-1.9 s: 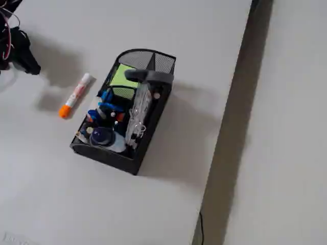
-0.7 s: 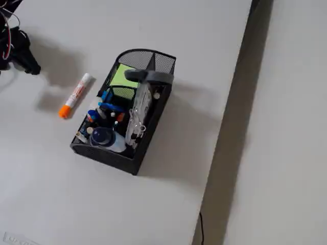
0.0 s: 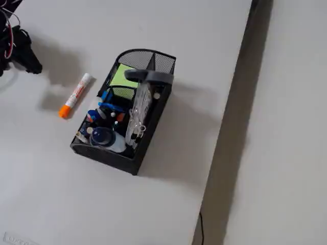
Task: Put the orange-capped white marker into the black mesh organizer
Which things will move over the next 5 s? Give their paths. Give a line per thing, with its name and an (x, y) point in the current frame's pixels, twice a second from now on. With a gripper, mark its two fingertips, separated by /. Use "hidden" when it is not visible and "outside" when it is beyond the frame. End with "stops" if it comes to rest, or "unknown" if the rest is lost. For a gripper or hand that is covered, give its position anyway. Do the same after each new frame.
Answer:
orange-capped white marker: (76, 95) (75, 95) (75, 95) (73, 94) (67, 89) (65, 80) (63, 70) (83, 77) (100, 86) (110, 98) (114, 101)
black robot gripper: (41, 69)/(37, 72) (55, 80)/(48, 79) (69, 91)/(59, 86) (75, 98)/(63, 91) (69, 97)/(59, 92) (69, 84)/(55, 83) (69, 71)/(52, 75) (88, 73)/(74, 83) (106, 78)/(94, 93) (112, 87)/(101, 103) (99, 81)/(87, 97)

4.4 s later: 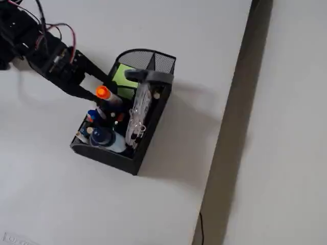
orange-capped white marker: (109, 97) (114, 100) (118, 104) (121, 106) stops
black robot gripper: (115, 88)/(104, 104) (102, 82)/(90, 99) (89, 76)/(76, 93) (76, 71)/(62, 88) (60, 69)/(51, 80) (44, 68)/(40, 72) (41, 68)/(37, 71) stops

